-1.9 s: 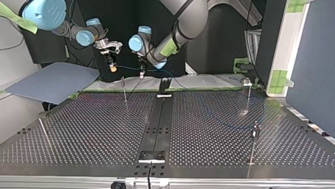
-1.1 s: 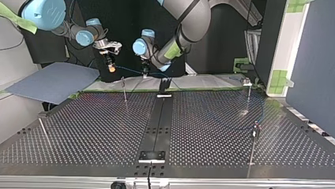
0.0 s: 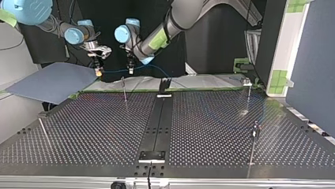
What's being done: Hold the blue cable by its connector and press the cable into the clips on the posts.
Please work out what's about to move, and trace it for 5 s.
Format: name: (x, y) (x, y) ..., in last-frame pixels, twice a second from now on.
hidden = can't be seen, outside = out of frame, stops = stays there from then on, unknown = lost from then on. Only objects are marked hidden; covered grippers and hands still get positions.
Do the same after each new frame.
blue cable: (198, 99) (196, 102) (194, 103) (194, 104) (194, 105) (194, 105) (194, 105) (193, 105) (193, 107) stops
robot's left gripper: (132, 73) (132, 79) (133, 79) (134, 80) (136, 82) (139, 84) (139, 85) (139, 88) (139, 92) stops
robot's right gripper: (101, 73) (98, 75) (95, 75) (94, 76) (95, 76) (95, 75) (94, 75) (93, 78) (93, 82) (94, 86) (97, 88)

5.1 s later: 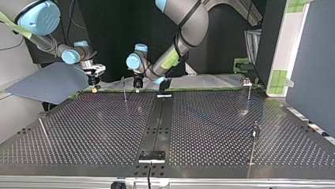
blue cable: (193, 110) (192, 110) (192, 112) (192, 112) (193, 110) (192, 114) (192, 115) (196, 106) (198, 103) stops
robot's left gripper: (138, 92) (140, 93) (138, 96) (141, 97) (139, 94) (139, 96) (143, 95) (157, 82) (152, 78) (141, 74) (127, 73)

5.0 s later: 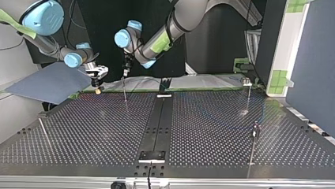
robot's left gripper: (127, 73) (125, 73) (127, 73) (127, 73) (128, 71) (122, 70) (126, 75) (126, 74) (129, 73) (134, 67) (141, 63)

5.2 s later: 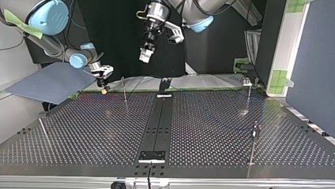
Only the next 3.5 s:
robot's left gripper: (145, 60) (156, 50) (171, 42) (182, 37) stops

